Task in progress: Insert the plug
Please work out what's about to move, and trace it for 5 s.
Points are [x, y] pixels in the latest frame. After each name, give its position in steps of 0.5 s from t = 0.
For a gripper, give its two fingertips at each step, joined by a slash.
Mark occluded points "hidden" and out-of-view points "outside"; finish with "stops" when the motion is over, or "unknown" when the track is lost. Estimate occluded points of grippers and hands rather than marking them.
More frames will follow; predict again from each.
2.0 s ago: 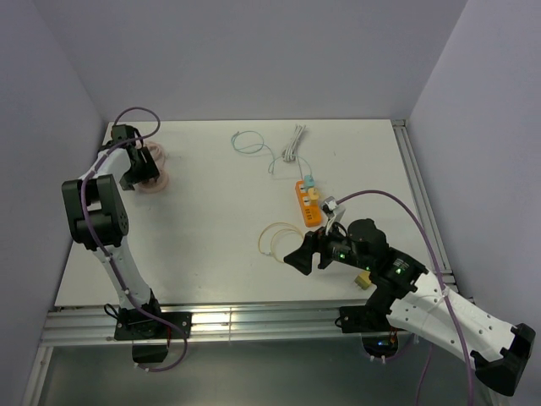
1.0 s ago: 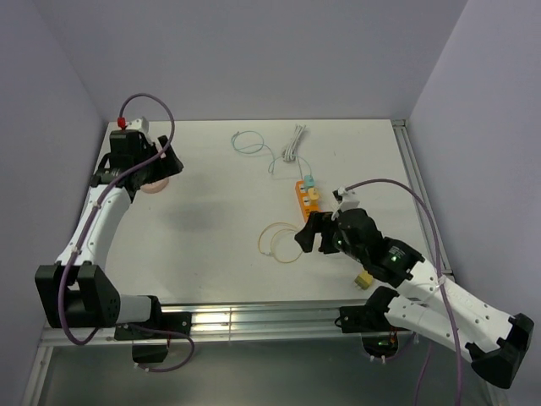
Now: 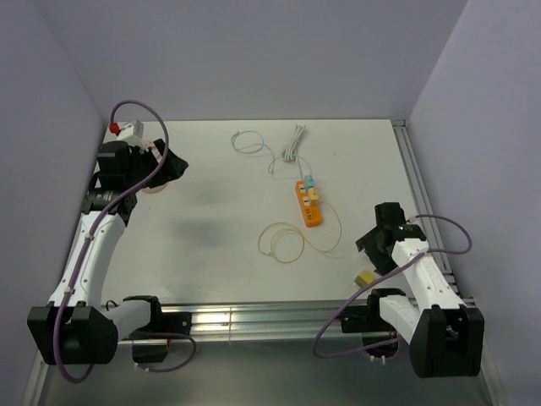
yellow plug adapter: [364, 280] [359, 282] [348, 283] [347, 283] [347, 283] [347, 283] [339, 277] [329, 263] [317, 247] [306, 252] [299, 261]
robot's left gripper: [164, 170]/[186, 163] [163, 169]/[185, 162] [164, 170]/[185, 163] [163, 170]/[185, 163] [163, 171]/[186, 164] [163, 171]/[186, 164] [163, 171]/[186, 164] [169, 173]/[190, 167] [206, 183]/[227, 184] [244, 208]/[261, 216] [274, 245]/[290, 250]
robot's right gripper: [362, 251]/[376, 270] [353, 265]/[370, 281] [337, 260]/[354, 274] [344, 253]/[363, 268] [342, 269]/[362, 282] [335, 276]/[357, 287] [336, 280]/[349, 286] [312, 248]/[325, 252] [309, 241]/[320, 239] [297, 252]/[304, 245] [290, 265]/[295, 256]

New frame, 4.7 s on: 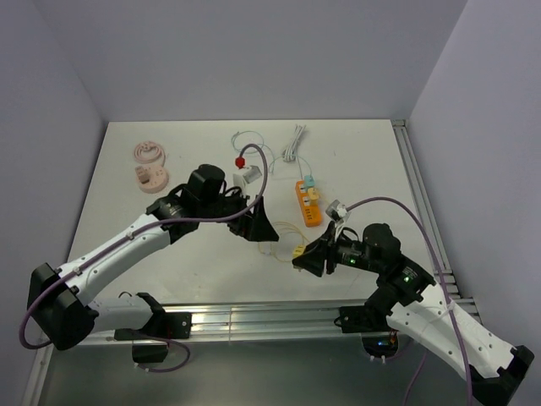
yellow plug adapter: [301, 256] [297, 265] [296, 268] [297, 268] [296, 266] [295, 267] [293, 269] [292, 267] [293, 262] [291, 257] [287, 254]
robot's left gripper: [262, 228]/[277, 236] [281, 254]/[298, 256] [289, 264]/[305, 263] [296, 264]/[305, 264] [295, 262]/[303, 260] [287, 265]/[302, 262] [285, 267]/[300, 265] [293, 268]/[297, 267] [294, 264]/[298, 263] [289, 257]/[292, 256] [284, 255]/[288, 253]
robot's right gripper: [293, 260]/[299, 251] [289, 267]/[295, 258] [290, 270]/[295, 260] [290, 269]/[296, 260] [291, 266]/[297, 257] [290, 267]/[296, 258] [289, 270]/[295, 261] [285, 269]/[292, 260] [285, 267]/[294, 255] [284, 263]/[293, 251] [284, 261]/[293, 250]

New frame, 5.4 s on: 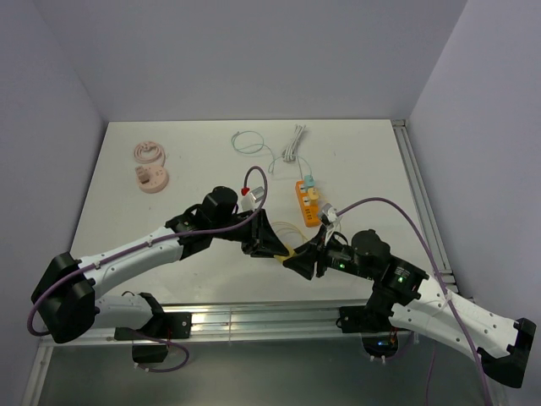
yellow plug adapter: [286, 254] [287, 254] [290, 252] [289, 255] [286, 260] [284, 262] [284, 263] [276, 253] [240, 216] [191, 175] [156, 161]
robot's left gripper: [284, 256]/[288, 253] [285, 256]/[288, 254] [281, 267]/[287, 264] [274, 262]/[286, 257] [276, 262]/[286, 258] [277, 264]/[286, 261] [280, 268]/[287, 266] [282, 266]/[287, 265] [237, 216]/[243, 214] [181, 172]/[189, 170] [145, 167]/[152, 163]
robot's right gripper: [284, 260]/[291, 251] [286, 260]/[293, 251] [288, 256]/[296, 247] [287, 262]/[294, 252] [281, 272]/[288, 261] [281, 270]/[288, 259] [281, 270]/[289, 260] [282, 269]/[289, 258] [287, 257]/[303, 242] stops

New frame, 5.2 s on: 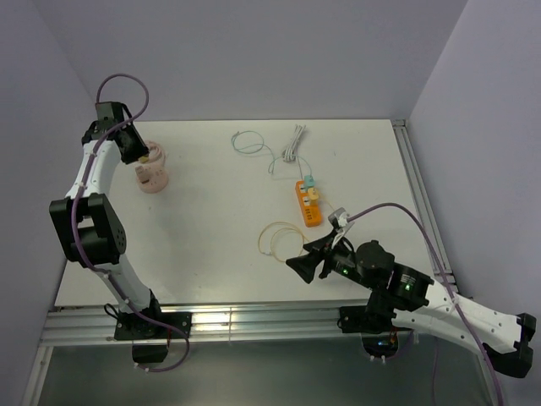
yellow plug adapter: [142, 156] [145, 159] [148, 163] [151, 168] stops
robot's left gripper: [139, 158]/[146, 155] [137, 157]/[144, 153] [147, 170]/[153, 167] [149, 171]/[156, 167] [150, 173]/[156, 169] [151, 172]/[157, 169] [150, 170]/[156, 167] [150, 170]/[157, 167] [151, 172]/[157, 170] stops

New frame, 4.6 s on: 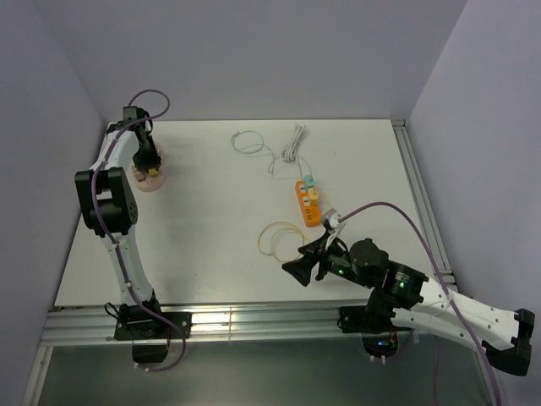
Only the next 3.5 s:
robot's left gripper: [150, 174]/[157, 172] [149, 174]/[156, 172] [148, 175]/[155, 173] [147, 176]/[157, 173] [144, 179]/[159, 174] [146, 185]/[164, 179] [158, 171]/[184, 163] [201, 167]/[226, 164]
robot's right gripper: [282, 265]/[298, 250] [283, 265]/[298, 249] [283, 265]/[298, 249] [283, 265]/[298, 249] [282, 265]/[298, 250] [281, 264]/[300, 247] [286, 258]/[308, 247] [290, 256]/[310, 249]

